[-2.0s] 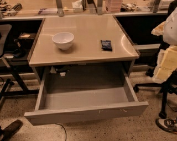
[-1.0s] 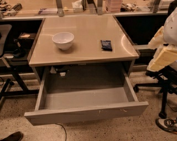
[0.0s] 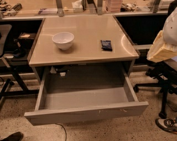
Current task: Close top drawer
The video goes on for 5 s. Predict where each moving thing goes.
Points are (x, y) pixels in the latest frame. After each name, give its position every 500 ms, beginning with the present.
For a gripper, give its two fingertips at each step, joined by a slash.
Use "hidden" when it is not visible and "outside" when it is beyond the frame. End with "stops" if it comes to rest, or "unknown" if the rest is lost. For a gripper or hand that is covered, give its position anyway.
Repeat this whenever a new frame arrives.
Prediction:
gripper with yellow padded fingers: (148, 56)/(148, 59) (153, 75)/(154, 79) (153, 103)/(154, 107) (146, 110)/(147, 114) (139, 117)/(140, 121) (133, 122)/(133, 126) (126, 123)/(126, 127) (123, 120)/(123, 123) (121, 117)/(121, 121) (120, 116)/(119, 120) (118, 114)/(118, 118)

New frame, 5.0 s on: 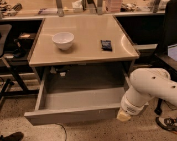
grey top drawer: (86, 94) (85, 91) (85, 88) (85, 86) stops
gripper with yellow padded fingers: (118, 114)/(118, 118) (118, 109)/(118, 125) (118, 105)/(118, 131) (118, 103)/(118, 132) (118, 108)/(117, 125) (117, 114)/(117, 118) (115, 109)/(115, 112) (114, 106)/(113, 109) (112, 103)/(112, 106) (111, 101)/(111, 104) (111, 101)/(111, 104)

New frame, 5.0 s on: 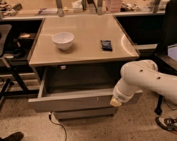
grey top drawer: (85, 86) (84, 82) (84, 80) stops
gripper with yellow padded fingers: (111, 101)/(111, 104) (112, 92)/(110, 115) (112, 88)/(109, 119) (112, 93)/(110, 113) (111, 101)/(110, 105) (110, 98)/(110, 101) (108, 93)/(107, 95) (106, 90)/(105, 92) (105, 88)/(105, 91) (106, 87)/(105, 92) (106, 85)/(104, 97)

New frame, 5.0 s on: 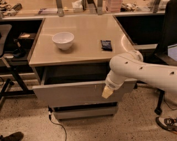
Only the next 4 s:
grey top drawer: (84, 79) (83, 75) stops
gripper with yellow padded fingers: (106, 85)/(104, 97) (107, 79)/(102, 103) (107, 81)/(102, 101) (106, 87)/(104, 94) (105, 87)/(104, 90) (104, 83)/(104, 85) (104, 81)/(103, 83) (105, 79)/(103, 87) (105, 77)/(103, 90)

